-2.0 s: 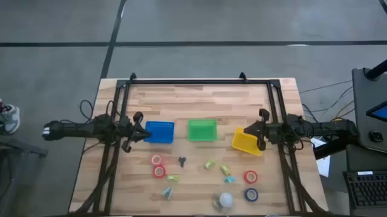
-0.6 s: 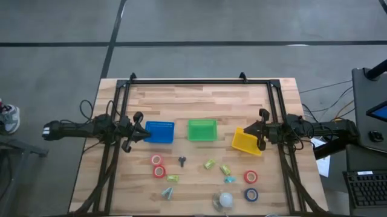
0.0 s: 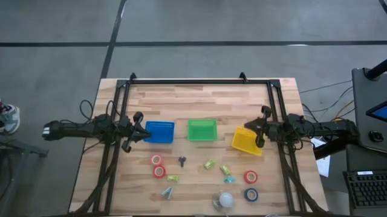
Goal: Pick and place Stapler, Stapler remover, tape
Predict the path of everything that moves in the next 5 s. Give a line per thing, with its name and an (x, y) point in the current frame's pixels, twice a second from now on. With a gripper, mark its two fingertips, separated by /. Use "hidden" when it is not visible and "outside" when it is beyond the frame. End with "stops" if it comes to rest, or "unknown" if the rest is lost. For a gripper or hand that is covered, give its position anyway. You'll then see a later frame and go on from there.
robot's right gripper: (244, 125)/(244, 124) (246, 118)/(246, 116) (247, 119)/(247, 118) (241, 130)/(241, 129) (234, 143)/(232, 139) (239, 170)/(243, 163) (245, 181)/(254, 171) (248, 184)/(257, 172) (246, 183)/(255, 172) (246, 182)/(253, 172) (246, 182)/(252, 174)

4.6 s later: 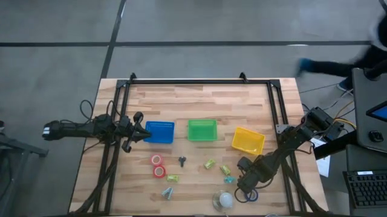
red tape roll: hidden hidden hidden hidden hidden hidden hidden (248, 172) (245, 166) (246, 163) (254, 152)
robot's right gripper: (246, 181)/(252, 173) (245, 183)/(251, 175) (244, 185)/(250, 176) (244, 185)/(250, 177) (247, 186)/(252, 178) (247, 184)/(252, 175) (246, 179)/(251, 171) (244, 174)/(249, 166) (243, 170)/(246, 161) (244, 167)/(248, 159) (252, 153)/(260, 147)

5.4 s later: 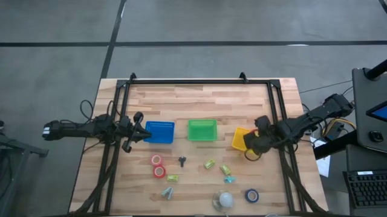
red tape roll: (256, 136) hidden hidden hidden hidden (249, 144) stops
robot's right gripper: (252, 136)/(261, 132) (249, 140)/(257, 137) (250, 144)/(259, 140) (248, 147)/(260, 141) (241, 159)/(252, 152) (240, 183)/(251, 174) (248, 200)/(259, 190) (248, 201)/(258, 190) (248, 200)/(257, 189) (250, 198)/(257, 189) (252, 185)/(259, 176)

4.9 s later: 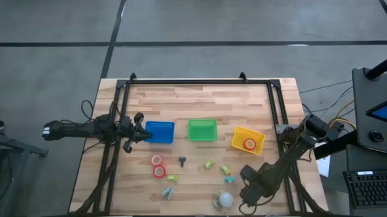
robot's right gripper: (252, 188)/(259, 179) (252, 168)/(260, 160) (250, 143)/(259, 136) (250, 142)/(259, 136) (247, 142)/(256, 137) (245, 143)/(254, 138) (240, 144)/(249, 139) (238, 146)/(247, 139) (230, 163)/(238, 154) (229, 181)/(235, 170) (235, 183)/(239, 172)

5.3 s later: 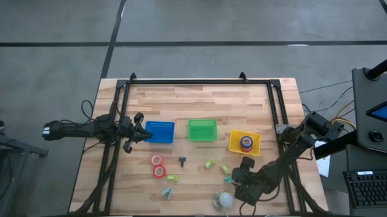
teal staple remover: (229, 179) (229, 179) (229, 178) (229, 177) (226, 171) (221, 153) (214, 136) (209, 130) (206, 130) stops
robot's right gripper: (232, 182)/(235, 172) (231, 183)/(233, 174) (231, 181)/(232, 177) (230, 179)/(231, 177) (229, 173)/(229, 171) (223, 156)/(223, 154) (213, 135)/(214, 133) (209, 129)/(209, 128) (209, 131)/(210, 130) (208, 131)/(209, 129) (197, 139)/(198, 136)

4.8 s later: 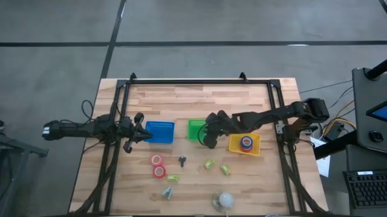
black staple remover: (182, 161) (182, 161) (182, 161) (182, 161) (182, 161) (182, 161) (185, 154) (190, 143) (195, 134) hidden hidden
robot's right gripper: (203, 132)/(205, 129) (189, 154)/(191, 150) (183, 166)/(187, 159) (183, 164)/(187, 159) (183, 161)/(185, 158) (184, 159)/(184, 159) (183, 156)/(183, 156) (194, 137)/(194, 137) (197, 132)/(197, 132) stops

